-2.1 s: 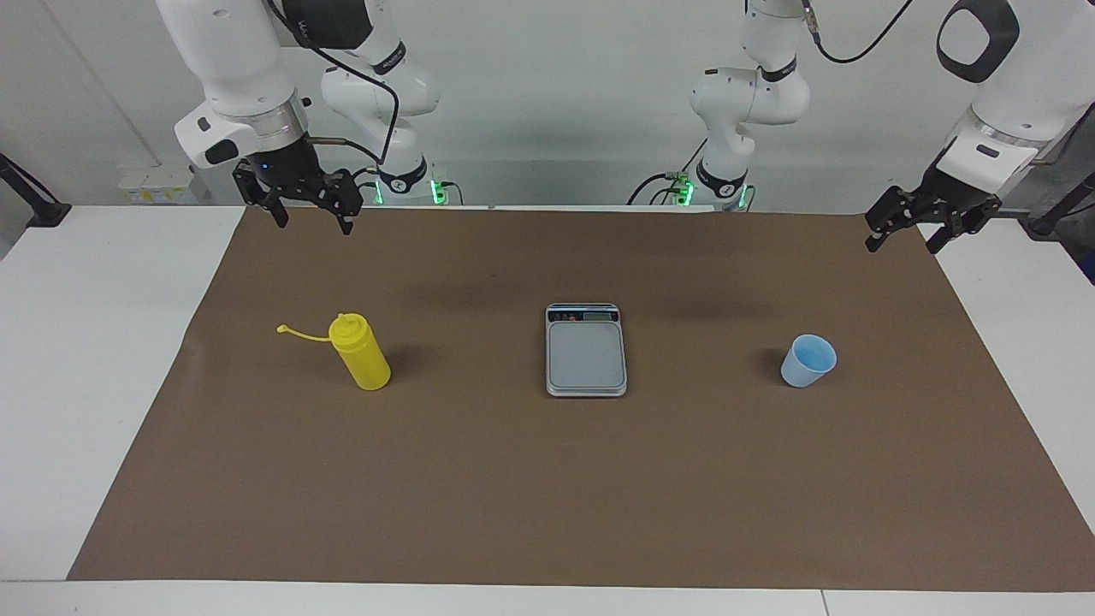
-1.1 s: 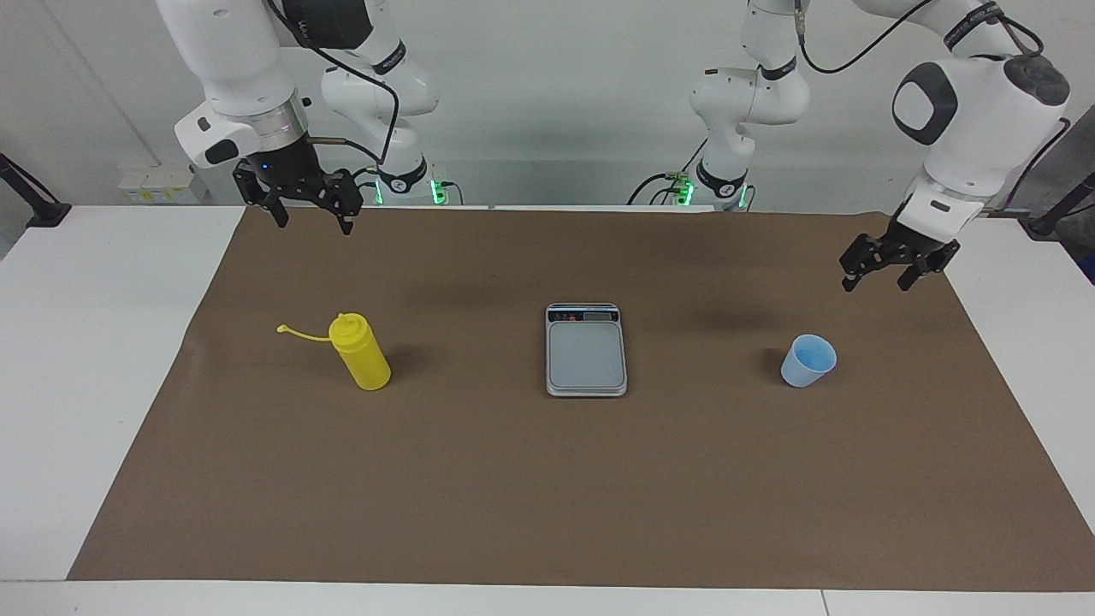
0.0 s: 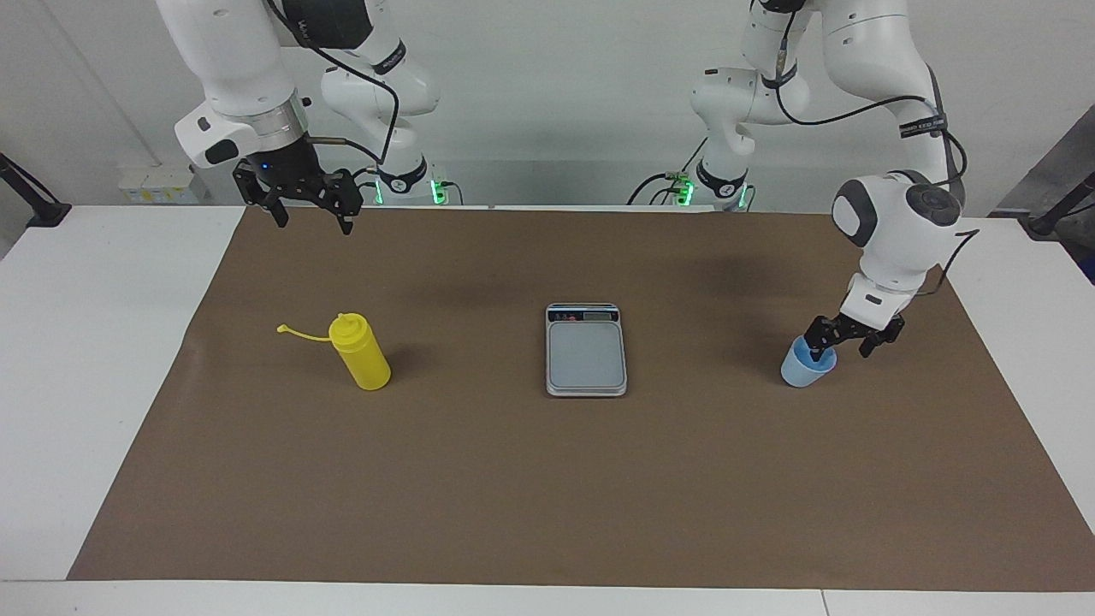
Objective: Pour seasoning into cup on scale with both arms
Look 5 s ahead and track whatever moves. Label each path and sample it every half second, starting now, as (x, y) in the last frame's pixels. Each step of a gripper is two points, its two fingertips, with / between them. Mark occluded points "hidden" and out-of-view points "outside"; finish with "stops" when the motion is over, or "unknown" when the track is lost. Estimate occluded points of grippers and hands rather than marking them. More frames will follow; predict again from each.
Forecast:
blue plastic cup: (808, 361) (809, 361) (793, 363) (737, 361) (659, 347) (624, 340) (613, 345) (604, 350) stops
robot's left gripper: (817, 357)/(862, 353) (822, 364)/(841, 362) (810, 363)/(812, 363) (751, 361)/(753, 361) (671, 345)/(673, 344) (634, 333)/(636, 332) (626, 343)/(628, 342) (617, 348)/(619, 347) (610, 347)/(640, 333) (674, 323)/(713, 305) (815, 286)/(863, 277)
robot's right gripper: (286, 222)/(345, 229) (286, 222)/(345, 229) (286, 222)/(345, 229) (286, 222)/(345, 229) (286, 222)/(345, 229) (286, 222)/(345, 229) (285, 222)/(345, 229) (283, 222)/(343, 229) (272, 229)/(332, 235) (265, 267)/(325, 256) (270, 298)/(322, 271)

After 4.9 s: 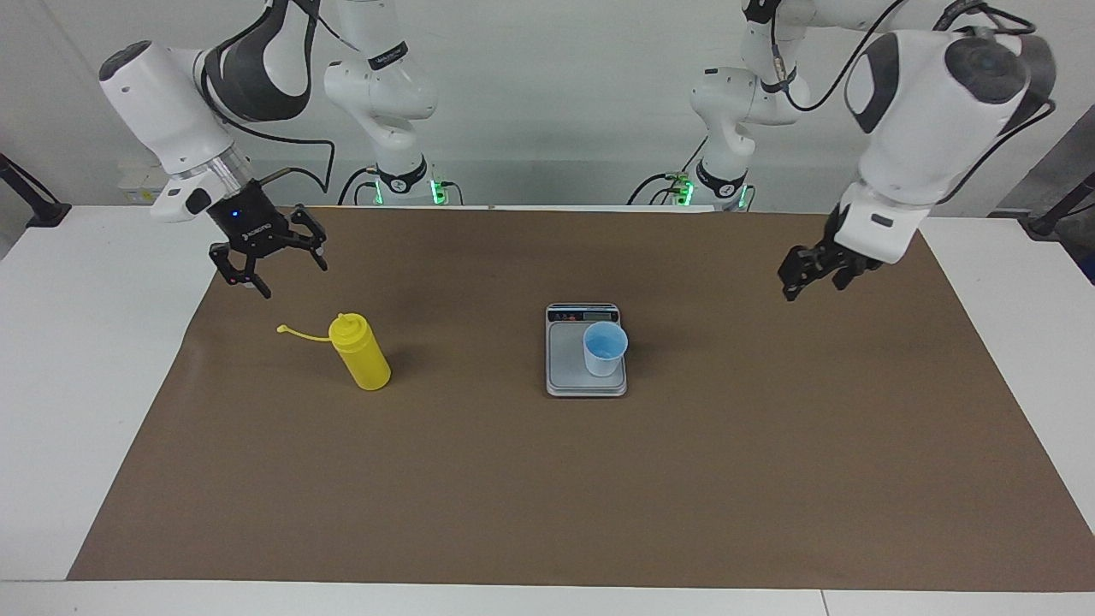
yellow squeeze bottle: (359, 352) (359, 352) (359, 352) (359, 352) (359, 352) (359, 352) (358, 357) (382, 362) (448, 364) (504, 363) (521, 363)
robot's left gripper: (792, 295)/(838, 285) (849, 273)/(897, 268) (845, 270)/(892, 266) (849, 269)/(897, 265) (856, 266)/(909, 261) (859, 252)/(915, 248) stops
robot's right gripper: (271, 294)/(323, 269) (283, 326)/(326, 291) (303, 357)/(340, 319) (332, 374)/(366, 337) (353, 384)/(384, 345) (357, 385)/(387, 348) (365, 383)/(384, 360) (388, 391)/(407, 368) (440, 395)/(460, 372) (489, 392)/(506, 371) (507, 390)/(518, 371)

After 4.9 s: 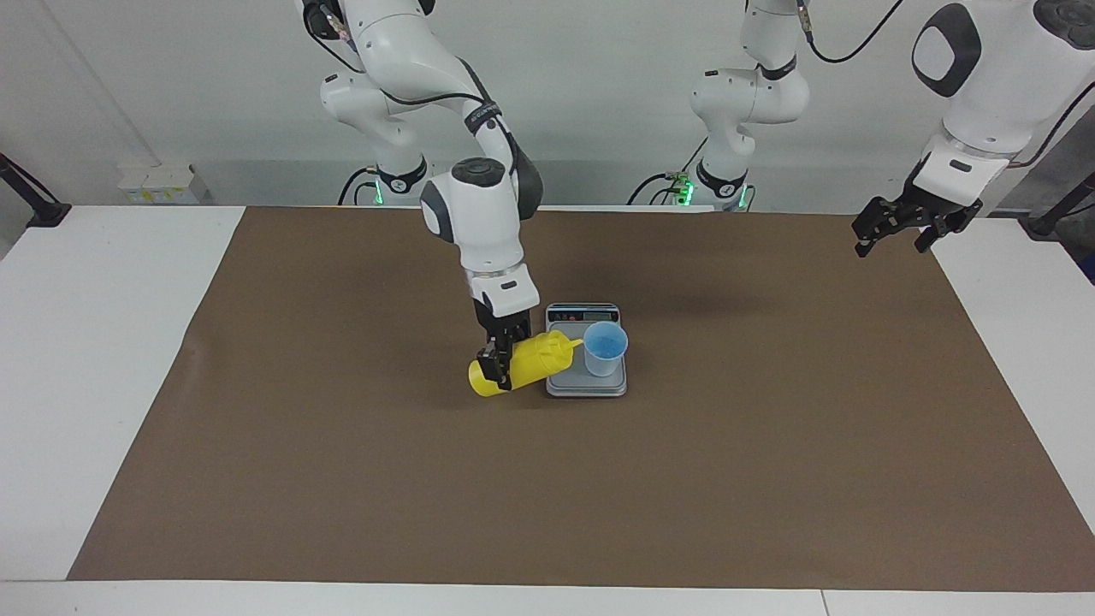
yellow squeeze bottle: (522, 363) (515, 368) (522, 363) (529, 357) (527, 352) (531, 346) (532, 339) (532, 339) (533, 335) (518, 324) (495, 316)
robot's right gripper: (504, 390)/(517, 370) (498, 396)/(504, 378) (507, 391)/(507, 378) (514, 379)/(510, 371) (512, 370)/(505, 365) (516, 362)/(506, 359) (521, 353)/(509, 352) (521, 353)/(509, 352) (522, 350)/(511, 350) (504, 342)/(503, 340) (476, 335)/(486, 330)

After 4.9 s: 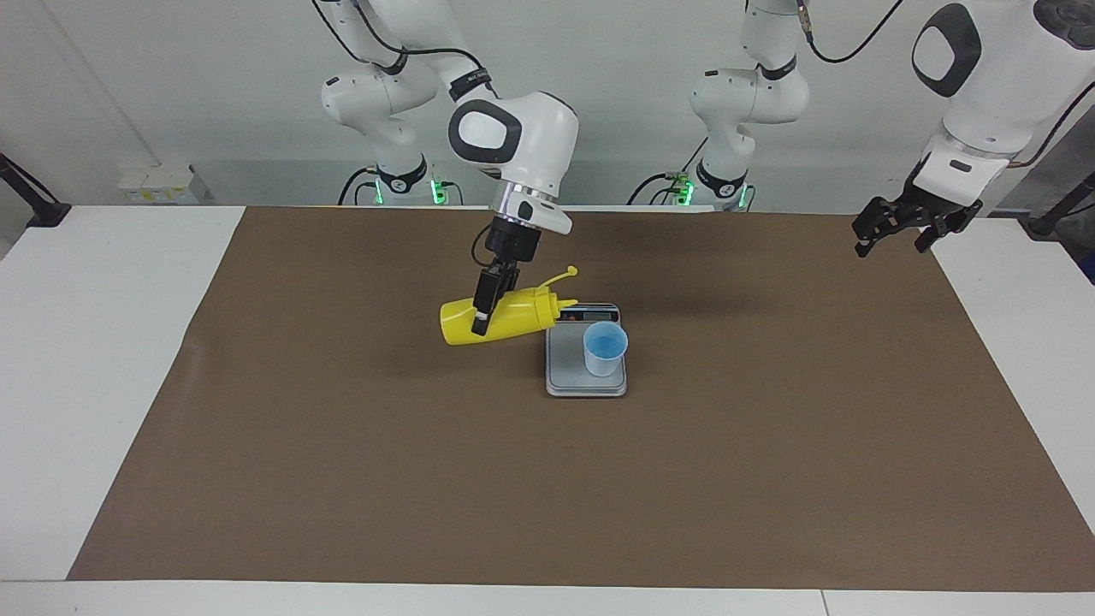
yellow squeeze bottle: (500, 315) (470, 326) (439, 333) (401, 341) (376, 349) stops
robot's right gripper: (479, 335)/(488, 330) (444, 350)/(461, 339) (419, 360)/(440, 343) (387, 370)/(409, 350) (374, 379)/(396, 359) (374, 378)/(397, 359) (376, 385)/(405, 359) (362, 385)/(401, 352) (354, 380)/(391, 349) (320, 374)/(358, 344) (296, 369)/(336, 340)

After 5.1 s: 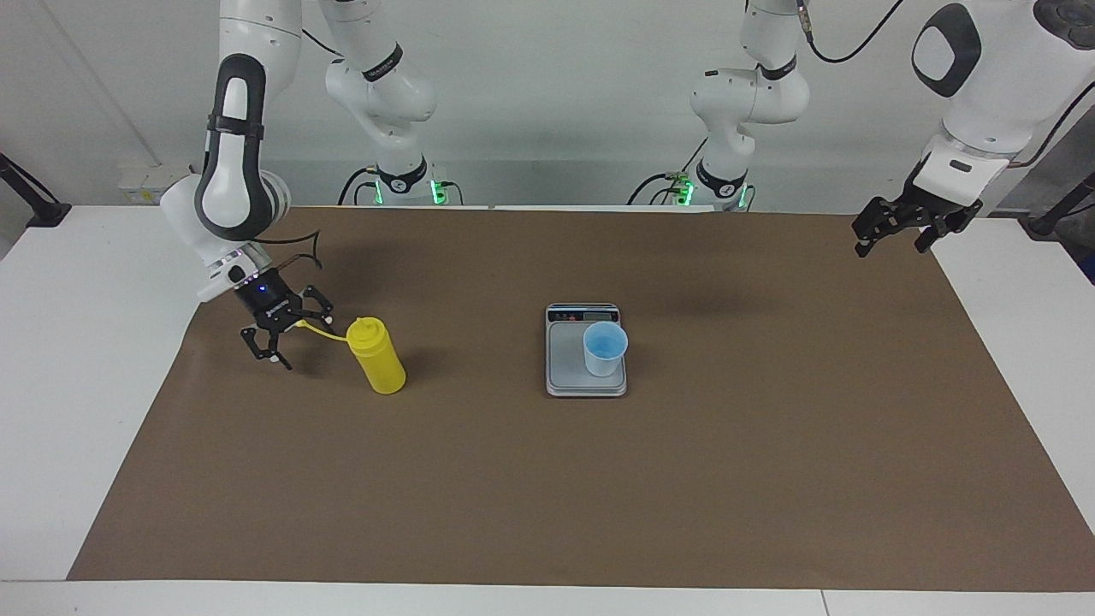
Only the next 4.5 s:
robot's right gripper: (292, 369)/(333, 339) (264, 366)/(309, 336) (233, 356)/(285, 326) (230, 331)/(289, 310) (277, 294)/(337, 291) (284, 262)/(343, 267) (273, 225)/(333, 230) (263, 223)/(325, 228) (269, 229)/(330, 234) (270, 229)/(331, 235)

